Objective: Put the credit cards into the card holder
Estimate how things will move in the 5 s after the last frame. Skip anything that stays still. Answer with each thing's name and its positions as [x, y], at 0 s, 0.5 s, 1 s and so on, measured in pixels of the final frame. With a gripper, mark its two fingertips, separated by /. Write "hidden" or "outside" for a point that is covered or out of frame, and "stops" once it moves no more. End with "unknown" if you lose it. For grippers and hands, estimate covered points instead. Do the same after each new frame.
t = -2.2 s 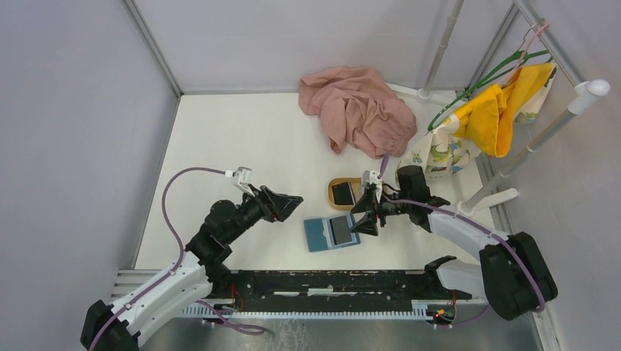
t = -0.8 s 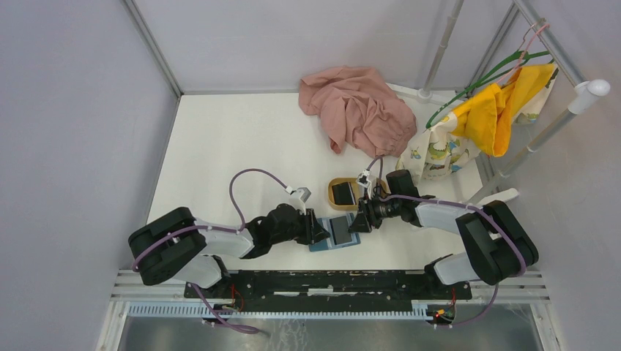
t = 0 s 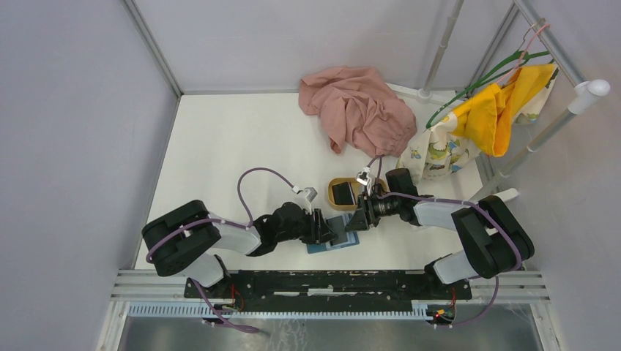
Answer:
robot's right gripper: [344, 229]/[347, 226] [343, 228]/[344, 227] [341, 228]/[342, 228] [341, 230]/[342, 229] [342, 222]/[343, 219] [343, 219]/[344, 214] [341, 221]/[342, 216] [339, 224]/[340, 218] stops

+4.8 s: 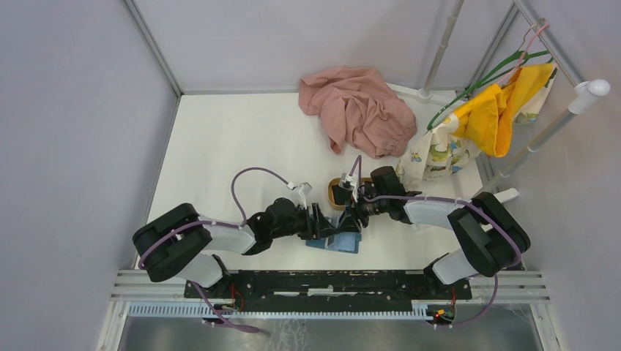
robot's left gripper: [327, 230]/[338, 231] [329, 230]/[337, 231] [328, 230]/[333, 230] [329, 229]/[333, 229] [330, 229]/[335, 229] [327, 230]/[334, 230] [324, 229]/[330, 228] [322, 229]/[322, 229] [317, 230]/[317, 230] [313, 232]/[315, 232] [302, 217]/[319, 218]
robot's right gripper: [336, 230]/[338, 221] [336, 230]/[338, 222] [337, 231]/[338, 223] [335, 233]/[336, 219] [331, 237]/[333, 227] [333, 235]/[333, 235] [335, 232]/[335, 232] [340, 232]/[341, 229] [345, 228]/[343, 218] [346, 235]/[344, 228] [344, 197]/[348, 178]

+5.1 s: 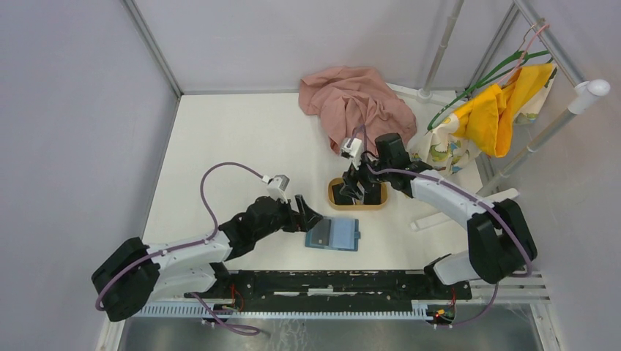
green hanger with yellow and patterned garment: [481, 115] [481, 115] [481, 115] [481, 115] [484, 115] [484, 114] [485, 114] [485, 114] [488, 114] [491, 112] [495, 110]
robot's left gripper: [303, 215]/[321, 216] [312, 213]/[327, 213] [320, 207]/[334, 207] [328, 205]/[335, 205] [330, 206]/[337, 206] [332, 207]/[338, 207] [332, 206]/[341, 206] [324, 204]/[333, 205] [317, 208]/[326, 209] [313, 207]/[323, 208] [309, 208]/[318, 210]
robot's right gripper: [341, 191]/[348, 174] [345, 188]/[356, 183] [343, 191]/[353, 188] [340, 191]/[349, 189] [339, 193]/[344, 193] [340, 196]/[345, 196] [338, 197]/[343, 197] [341, 193]/[345, 194] [346, 193]/[348, 193] [352, 189]/[353, 190] [358, 187]/[358, 187]

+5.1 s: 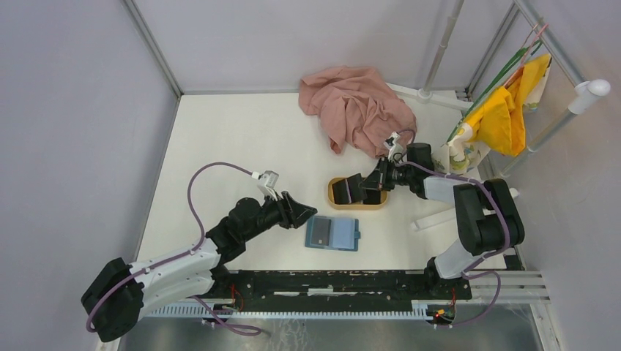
black credit card: [354, 188] [360, 179] [351, 192] [342, 205] [335, 214] [332, 220] [332, 228] [332, 229] [342, 232] stops
green hanger with yellow and patterned garment: [496, 110] [499, 107] [494, 110] [489, 112] [486, 115] stops
robot's left gripper: [306, 207]/[316, 209] [299, 208]/[313, 213] [298, 208]/[308, 218] [306, 213]/[317, 222] [334, 214]/[337, 218] [334, 223]/[334, 223] [332, 231]/[332, 231] [332, 233]/[332, 233] [304, 222]/[314, 231] [297, 230]/[308, 233] [303, 233]/[310, 235]
robot's right gripper: [360, 185]/[360, 185] [364, 178]/[364, 178] [361, 186]/[361, 186] [345, 204]/[345, 204] [340, 210]/[340, 210] [340, 211]/[335, 194] [341, 230]/[337, 221] [338, 226]/[338, 226] [349, 235]/[349, 235] [348, 230]/[348, 230] [349, 226]/[349, 226]

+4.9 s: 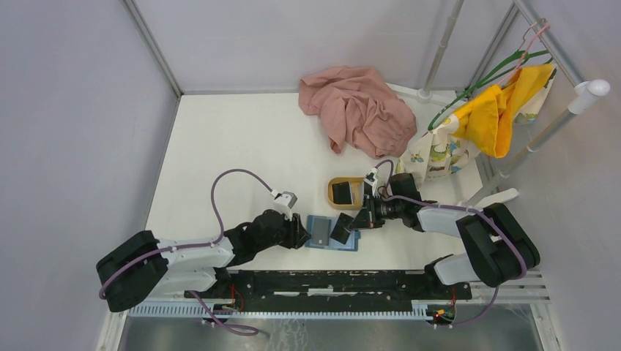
blue card holder: [332, 233] [333, 234] [336, 237] [337, 237] [338, 237] [339, 237] [340, 237] [340, 237] stops
black credit card: [343, 228] [343, 230] [342, 233] [344, 231] [346, 227] [346, 228] [345, 234] stops
robot's left gripper: [303, 232]/[310, 235] [308, 233]/[313, 234] [312, 233]/[314, 234] [312, 234]/[315, 235] [314, 234]/[316, 235] [314, 234]/[317, 235] [314, 235]/[316, 236] [315, 235]/[317, 236] [317, 235]/[319, 235] stops

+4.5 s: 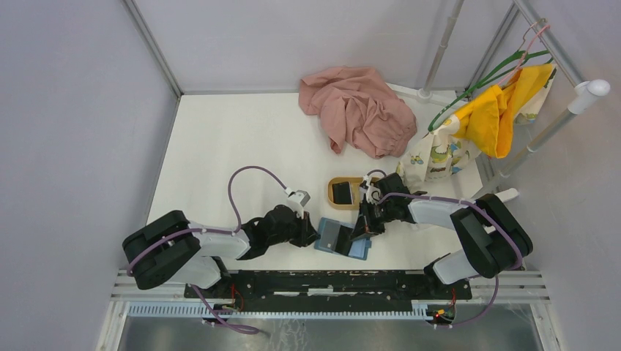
robot's left gripper: [318, 235]/[320, 236] [320, 235]/[321, 235] [322, 234]/[325, 235] [316, 224]/[322, 226] [360, 241]/[361, 242] [354, 241]/[356, 242] [347, 236]/[356, 240] [342, 233]/[353, 237] [351, 237]/[354, 238] [349, 234]/[352, 235] [349, 229]/[352, 230]
robot's right gripper: [351, 238]/[351, 238] [349, 236]/[349, 236] [347, 234]/[347, 234] [345, 233]/[347, 233] [345, 232]/[347, 232] [346, 232]/[347, 232] [345, 231]/[347, 231] [345, 228]/[350, 229] [350, 226]/[352, 226] [358, 223]/[358, 223] [358, 223]/[359, 223]

